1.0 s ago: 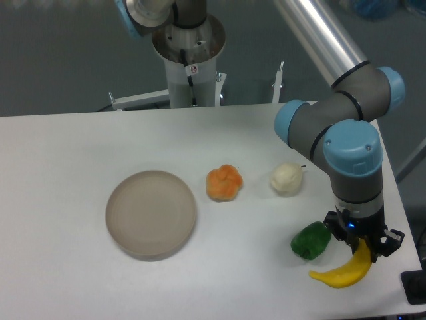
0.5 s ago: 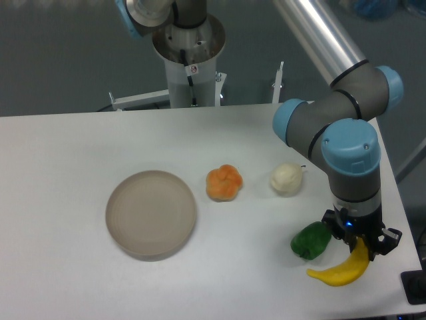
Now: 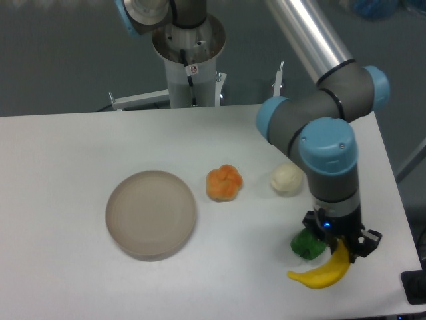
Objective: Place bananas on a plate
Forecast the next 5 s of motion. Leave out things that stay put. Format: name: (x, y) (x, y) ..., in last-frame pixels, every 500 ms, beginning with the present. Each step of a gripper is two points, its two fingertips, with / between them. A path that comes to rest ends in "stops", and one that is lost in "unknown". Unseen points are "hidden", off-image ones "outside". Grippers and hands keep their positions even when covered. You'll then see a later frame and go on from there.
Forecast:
yellow banana: (329, 258) (290, 236) (246, 229) (202, 223) (158, 216) (157, 217) stops
gripper: (349, 259)/(342, 256) (310, 235)/(302, 232) (232, 202)/(225, 200) (183, 214)/(176, 213) (171, 213)/(165, 212) (168, 213)/(162, 212) (167, 216)/(160, 214) (167, 217)/(160, 214) (178, 220)/(150, 211) (205, 218)/(168, 211) (263, 217)/(224, 210)

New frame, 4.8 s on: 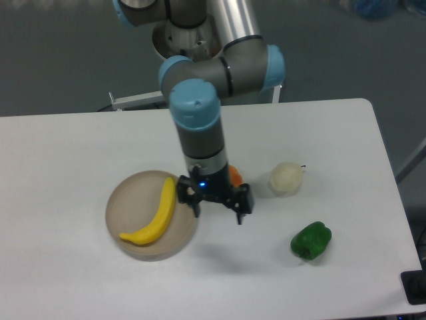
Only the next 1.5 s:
gripper: (235, 224)/(196, 217) (290, 209)/(252, 198) (325, 197)/(288, 182) (329, 198)/(292, 183)

